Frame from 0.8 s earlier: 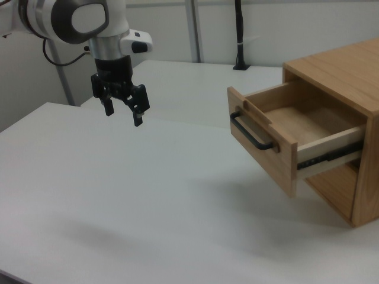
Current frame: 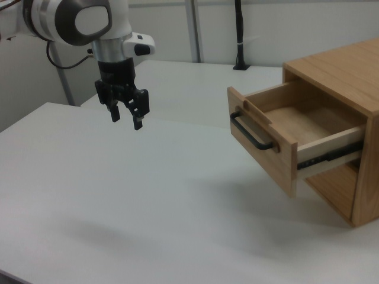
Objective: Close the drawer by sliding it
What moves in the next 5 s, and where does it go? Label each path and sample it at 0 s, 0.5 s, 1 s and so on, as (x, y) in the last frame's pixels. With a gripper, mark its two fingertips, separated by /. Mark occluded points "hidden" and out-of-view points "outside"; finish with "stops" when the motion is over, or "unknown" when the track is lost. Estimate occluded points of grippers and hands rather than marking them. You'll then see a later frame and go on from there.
wooden drawer with black handle: (298, 130) (298, 130) (298, 130) (298, 130) (312, 125) (328, 120) (345, 114) (352, 111) stops
gripper: (139, 129)/(119, 122) (144, 130)/(136, 127) (171, 138)/(167, 135) (215, 142)/(211, 138) (262, 140)/(257, 136) (302, 128)/(297, 124) (314, 122)/(307, 118) (318, 122)/(312, 117) (291, 119)/(283, 114) (196, 119)/(180, 113) (165, 114)/(140, 107)

